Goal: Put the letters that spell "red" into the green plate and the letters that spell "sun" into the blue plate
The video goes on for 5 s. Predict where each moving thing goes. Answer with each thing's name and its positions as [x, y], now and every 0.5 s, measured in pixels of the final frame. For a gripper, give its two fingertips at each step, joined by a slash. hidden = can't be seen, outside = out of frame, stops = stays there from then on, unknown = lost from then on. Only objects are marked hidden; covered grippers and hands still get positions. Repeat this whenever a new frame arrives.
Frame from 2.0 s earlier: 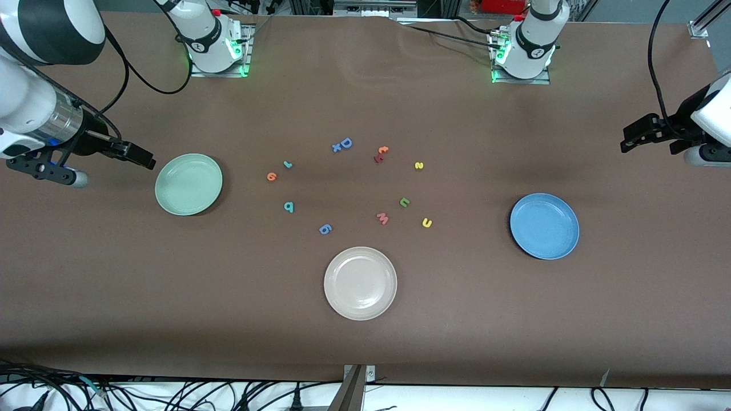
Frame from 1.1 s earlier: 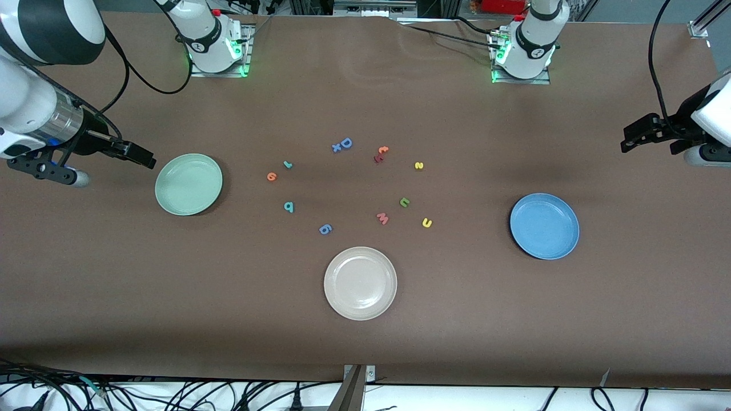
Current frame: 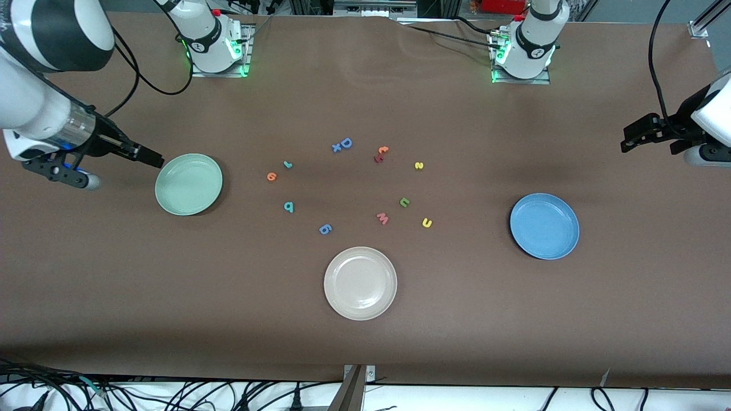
robot's left gripper: [623, 148]/[668, 150] [623, 148]/[669, 150] [623, 148]/[669, 150] [613, 147]/[658, 151] [588, 151]/[632, 157] [542, 153]/[583, 161] [483, 179]/[520, 183] [451, 193]/[485, 196] [422, 188]/[454, 188] [420, 182]/[449, 183] [404, 165]/[432, 167]
robot's right gripper: [127, 151]/[162, 164] [186, 148]/[219, 162] [235, 154]/[264, 166] [258, 160]/[283, 171] [264, 162]/[287, 173] [261, 161]/[285, 170] [259, 164]/[283, 171] [257, 165]/[281, 172] [257, 169]/[282, 176] [263, 170]/[281, 176] [270, 173]/[276, 175]

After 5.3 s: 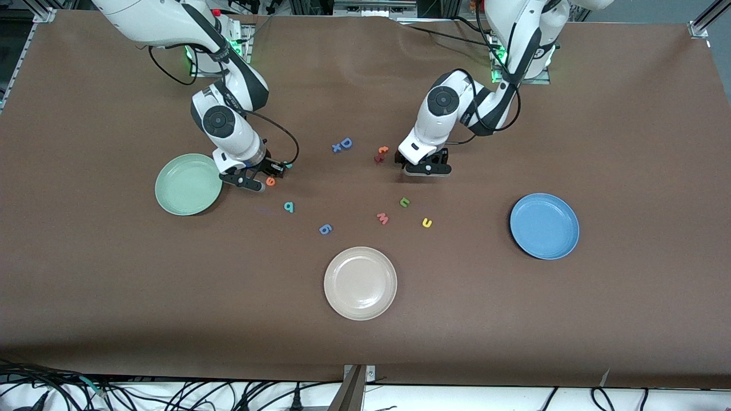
robot's left gripper: [403, 166]/[431, 167] [404, 166]/[431, 167] [406, 167]/[428, 168] [408, 165]/[428, 166] [410, 164]/[425, 165] [413, 164]/[423, 164] [414, 163]/[422, 164] [420, 168]/[428, 169] [451, 176]/[460, 178] [497, 193]/[506, 196] [526, 210]/[535, 214]
robot's right gripper: [269, 173]/[276, 175] [267, 175]/[277, 178] [263, 176]/[278, 181] [260, 178]/[275, 182] [259, 181]/[273, 185] [262, 182]/[270, 185] [252, 184]/[260, 186] [208, 178]/[217, 180] [194, 171]/[203, 173] [194, 170]/[210, 174] [195, 170]/[223, 177]

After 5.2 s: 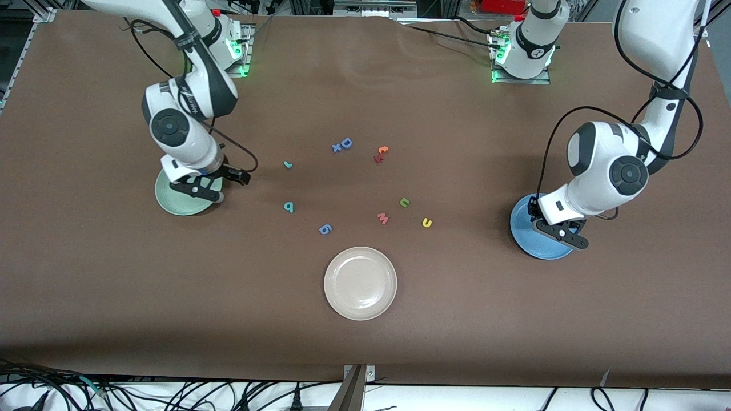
robot's left gripper: [533, 219]/[542, 223] [535, 228]/[546, 232] [530, 224]/[559, 236] [489, 218]/[518, 231] [452, 214]/[480, 230] [427, 217]/[453, 232] [416, 216]/[442, 232] [417, 216]/[442, 232] [416, 217]/[436, 230] [419, 219]/[436, 230] [420, 221]/[433, 229]
robot's right gripper: [214, 174]/[243, 182] [264, 183]/[293, 191] [273, 192]/[300, 200] [280, 195]/[300, 201] [277, 197]/[297, 202] [277, 197]/[297, 203] [280, 198]/[297, 203] [287, 201]/[294, 203] [286, 201]/[294, 203] [285, 207]/[296, 210] [285, 211]/[297, 214]

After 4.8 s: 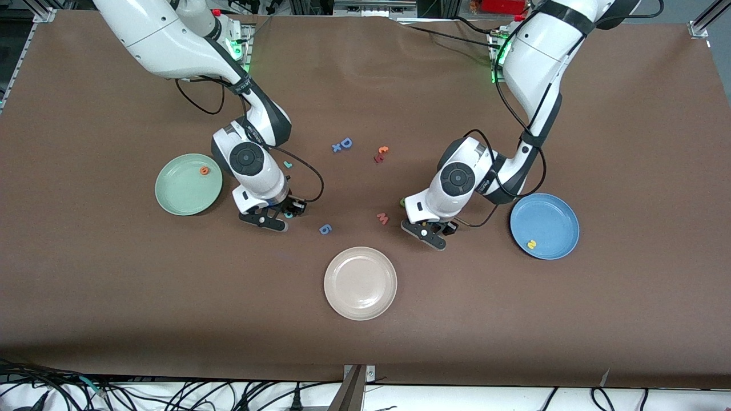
robot's left gripper: [420, 220]/[434, 229] [421, 222]/[432, 228] [422, 223]/[431, 228] [423, 223]/[430, 227] [426, 223]/[434, 227] [451, 224]/[459, 228] [497, 222]/[505, 227] [535, 226]/[543, 231] [548, 229]/[556, 234] [544, 227]/[566, 240] [519, 226]/[550, 238]
robot's right gripper: [284, 210]/[296, 213] [284, 211]/[299, 215] [284, 211]/[297, 215] [286, 212]/[294, 215] [254, 210]/[263, 212] [200, 191]/[209, 193] [184, 179]/[193, 180] [186, 173]/[200, 175] [198, 171]/[223, 177] [249, 164]/[273, 173] [274, 163]/[296, 173]

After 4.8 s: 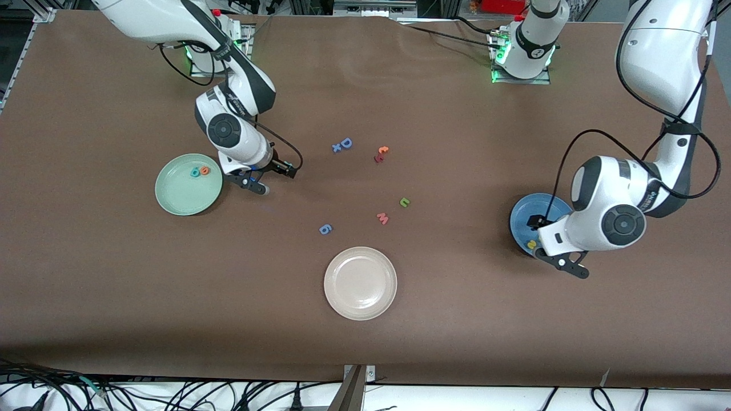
robot's left gripper: [535, 227]/[566, 241] [501, 224]/[532, 233] [466, 215]/[498, 222] [442, 215]/[473, 217] [423, 213]/[454, 213] [409, 209]/[439, 208] [399, 206]/[428, 203] [395, 203]/[424, 200] [394, 200]/[421, 198] [396, 201]/[415, 199] [395, 201]/[413, 200]
robot's right gripper: [267, 164]/[289, 174] [278, 160]/[299, 170] [281, 160]/[298, 168] [284, 162]/[295, 167] [286, 163]/[293, 166] [282, 163]/[289, 167] [228, 167]/[237, 171] [166, 169]/[175, 171] [162, 172]/[182, 175] [130, 167]/[162, 173] [74, 145]/[115, 153]

